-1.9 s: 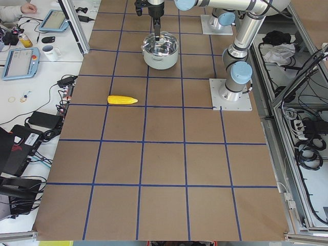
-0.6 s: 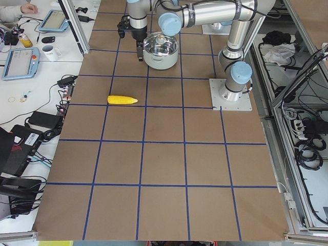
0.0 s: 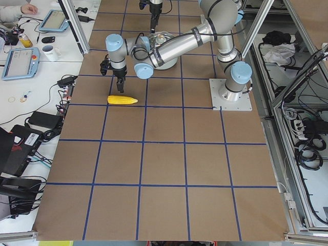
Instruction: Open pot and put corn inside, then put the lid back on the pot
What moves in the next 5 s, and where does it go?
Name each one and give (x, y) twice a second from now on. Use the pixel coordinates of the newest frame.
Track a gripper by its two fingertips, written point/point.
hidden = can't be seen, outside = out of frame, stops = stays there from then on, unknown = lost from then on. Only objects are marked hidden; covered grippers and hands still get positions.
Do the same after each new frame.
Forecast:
yellow corn cob: (122, 100) (122, 100) (122, 100) (122, 101) (121, 97) (121, 91) (125, 64) (136, 41) (148, 42) (161, 43) (161, 46)
glass pot lid: (161, 43) (161, 43) (161, 43) (161, 43) (160, 38) (159, 31) (158, 9) hidden hidden hidden hidden
left gripper: (121, 93)/(121, 87) (120, 106)/(120, 100) (121, 107)/(121, 101) (121, 107)/(122, 102) (121, 103)/(122, 98) (121, 95)/(121, 91) (126, 67)/(126, 63) (137, 44)/(137, 40) (149, 44)/(149, 41) (162, 44)/(161, 41) (160, 44)/(160, 40)
right gripper: (152, 33)/(153, 29) (155, 40)/(156, 35) (157, 41)/(157, 36) (158, 41)/(158, 37) (159, 36)/(159, 32) (158, 28)/(158, 25) (157, 7)/(157, 4) outside outside outside outside

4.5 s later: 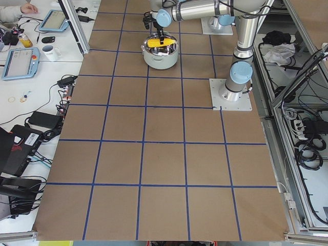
yellow corn cob: (161, 43) (161, 46) (161, 50) stops
left gripper: (162, 44)/(161, 41) (160, 44)/(160, 40) (159, 44)/(159, 40) (151, 43)/(151, 38) (139, 41)/(139, 37) (140, 41)/(140, 36) stops

